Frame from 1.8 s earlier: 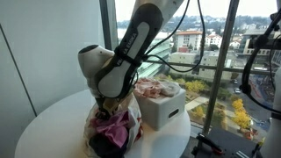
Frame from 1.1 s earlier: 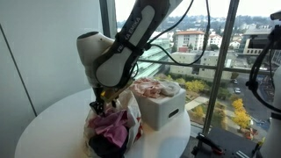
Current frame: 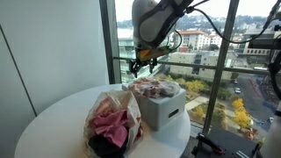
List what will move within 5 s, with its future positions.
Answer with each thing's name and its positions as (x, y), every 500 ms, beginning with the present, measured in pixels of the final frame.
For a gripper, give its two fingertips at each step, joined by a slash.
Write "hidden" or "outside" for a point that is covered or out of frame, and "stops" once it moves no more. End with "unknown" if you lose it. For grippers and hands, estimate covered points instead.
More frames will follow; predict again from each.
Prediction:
peach garment: (146, 88) (146, 88) (146, 89) (146, 89) (143, 79) (131, 68) (104, 66) (85, 86) (87, 97) (99, 84) (110, 79)
gripper: (150, 72)/(136, 77) (153, 82)/(140, 87) (154, 89)/(143, 93) (150, 92)/(146, 93) (147, 78)/(144, 78) (139, 57)/(136, 57) (122, 42)/(118, 43) (104, 56)/(99, 58) (103, 70)/(99, 73) (114, 58)/(111, 60) (121, 53)/(118, 55)

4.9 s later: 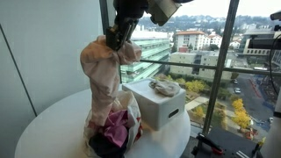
magenta cloth: (114, 126) (114, 127) (113, 129) (113, 131) (113, 133) (113, 131) (112, 129) (111, 129) (110, 128) (110, 127) hidden
peach garment: (107, 75) (117, 90) (121, 104) (114, 108) (112, 119) (110, 120) (109, 121) (108, 120) (110, 116) (110, 117) hidden
gripper: (119, 49)/(116, 52) (132, 68)/(130, 71) (132, 89)/(131, 92) (121, 92)/(120, 96) (114, 112)/(113, 115) (115, 116)/(114, 119) (116, 121)/(114, 124) (117, 116)/(111, 124) (115, 104)/(102, 116) (108, 114)/(92, 129) (96, 150)/outside

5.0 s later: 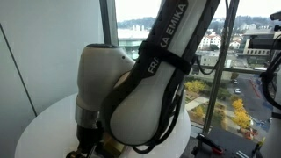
white and red plastic bag: (111, 129) (111, 129) (111, 128) (112, 127) (113, 127) (113, 125) (113, 124) (113, 124) (113, 123) (112, 122) (112, 120)
gripper: (96, 150)/outside (96, 156)/outside (96, 156)/outside (107, 147)/outside (108, 153)/outside (109, 150)/outside (111, 145)/outside (109, 142)/outside (111, 137)/(103, 154) (114, 139)/(105, 155) (118, 137)/(110, 152)

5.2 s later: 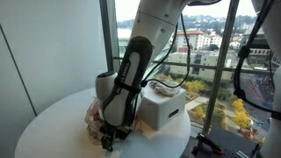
gripper: (117, 138)/(111, 150) (114, 142)/(112, 145) (113, 142)/(113, 142) (110, 131)/(110, 132) (107, 110)/(107, 110) (113, 101)/(113, 101) (112, 124)/(112, 124) (118, 109)/(112, 115) (145, 80)/(128, 88) (169, 67)/(153, 70) (179, 69)/(165, 71)

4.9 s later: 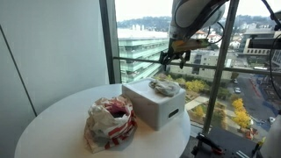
light grey cloth: (165, 88) (165, 88) (165, 88) (160, 86) (146, 83) (130, 87) (129, 95) (130, 99) (124, 103) (117, 109) (113, 109)
gripper: (180, 68)/(165, 70) (173, 75)/(160, 78) (172, 86)/(159, 89) (168, 89)/(162, 90) (157, 85)/(155, 86) (134, 82)/(131, 84) (136, 93)/(133, 96) (140, 94)/(137, 98) (131, 98)/(129, 102) (120, 107)/(118, 111) (114, 106)/(113, 110)

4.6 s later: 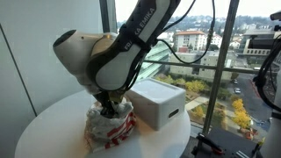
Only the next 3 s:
light grey cloth: (115, 110) (113, 109) (111, 113) (109, 118) (110, 114) (110, 111) (111, 108)
gripper: (119, 109)/(117, 113) (112, 106)/(111, 110) (109, 108)/(108, 112) (108, 119)/(108, 123) (113, 118)/(112, 124) (116, 109)/(112, 125) (114, 86)/(104, 101)

